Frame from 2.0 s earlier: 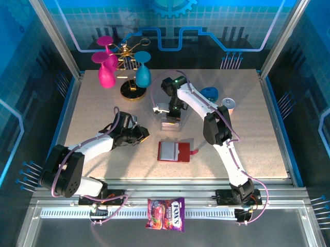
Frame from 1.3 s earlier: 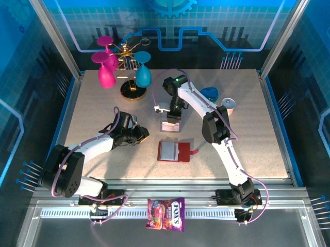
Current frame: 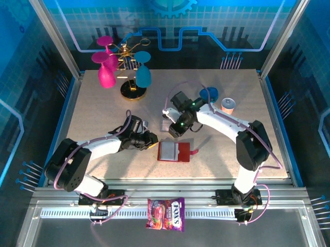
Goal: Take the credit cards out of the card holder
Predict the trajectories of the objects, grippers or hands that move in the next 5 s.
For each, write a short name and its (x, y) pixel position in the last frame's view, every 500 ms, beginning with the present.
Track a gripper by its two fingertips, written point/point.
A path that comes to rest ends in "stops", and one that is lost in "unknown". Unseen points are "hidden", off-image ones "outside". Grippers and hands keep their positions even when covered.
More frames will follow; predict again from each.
robot's left gripper: (156, 143)/(158, 142) (158, 146)/(160, 144) (158, 151)/(159, 150) (157, 153)/(158, 153) (157, 154)/(158, 153) (157, 153)/(158, 152) (160, 147)/(162, 146) (163, 149)/(167, 147) (165, 149)/(168, 147) (166, 149)/(169, 147) (169, 146)/(172, 143)
robot's right gripper: (172, 134)/(175, 132) (172, 146)/(174, 146) (167, 149)/(170, 150) (166, 150)/(172, 152) (167, 150)/(173, 152) (169, 150)/(175, 152) (169, 150)/(175, 152) (170, 149)/(175, 152) (170, 149)/(175, 152) (170, 149)/(175, 152) (179, 144)/(184, 146)

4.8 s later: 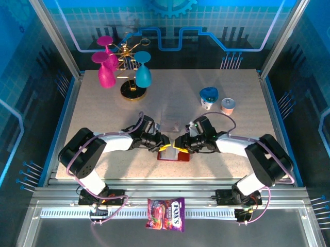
robot's left gripper: (168, 147)/(170, 145) (175, 142)/(179, 139) (182, 145)/(188, 142) (181, 146)/(187, 142) (171, 145)/(177, 142) (165, 147)/(169, 144) (165, 148)/(167, 146) (164, 149)/(167, 147) stops
robot's right gripper: (174, 146)/(178, 149) (189, 139)/(194, 142) (194, 141)/(199, 144) (193, 142)/(198, 145) (185, 144)/(190, 147) (173, 146)/(177, 147) (170, 148)/(173, 150) (169, 149)/(173, 150) (170, 149)/(174, 150) stops

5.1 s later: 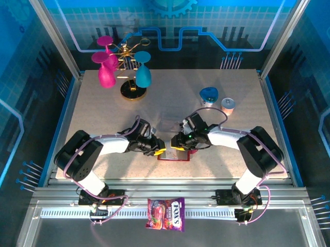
pale pink credit card: (171, 151) (171, 151) (171, 151) (171, 151) (170, 151) (170, 150) (171, 150) (174, 150) (177, 150) (179, 150) (180, 150)
robot's right gripper: (171, 146)/(176, 148) (175, 147)/(179, 149) (174, 148)/(179, 150) (174, 148)/(178, 149) (173, 148)/(176, 149) (173, 149)/(175, 149) (174, 149)/(174, 149) (178, 148)/(178, 149) (183, 149)/(183, 149) stops

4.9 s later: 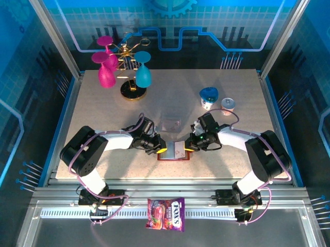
pale pink credit card: (180, 150) (179, 149) (179, 148) (180, 138) (176, 124) (173, 120) (170, 118) (171, 121) (173, 123) stops
robot's left gripper: (165, 150)/(166, 149) (165, 150)/(166, 149) (165, 150)/(166, 149) (163, 143)/(165, 141) (152, 143)/(155, 141) (147, 145)/(149, 143) (145, 145)/(147, 143) (144, 145)/(146, 143) (144, 145)/(146, 144) (147, 145)/(149, 143) (157, 147)/(159, 145)
robot's right gripper: (185, 148)/(185, 148) (181, 146)/(182, 146) (181, 146)/(182, 147) (183, 138)/(184, 138) (179, 120)/(179, 120) (172, 120)/(172, 120) (170, 117)/(170, 117) (172, 120)/(172, 120) (173, 122)/(173, 120) (174, 122)/(175, 119) (173, 127)/(175, 123)

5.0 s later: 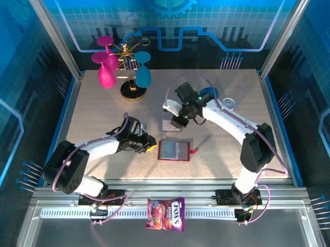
robot's left gripper: (155, 146)/(157, 145) (160, 149)/(162, 148) (160, 149)/(162, 148) (159, 151)/(161, 150) (159, 151)/(161, 150) (159, 151)/(161, 150) (160, 150)/(162, 148) (163, 147)/(166, 145) (161, 145)/(164, 143) (164, 148)/(167, 145) (165, 149)/(168, 146)
robot's right gripper: (174, 124)/(175, 120) (177, 136)/(179, 135) (170, 142)/(173, 142) (167, 147)/(171, 148) (167, 150)/(171, 151) (169, 150)/(173, 151) stops

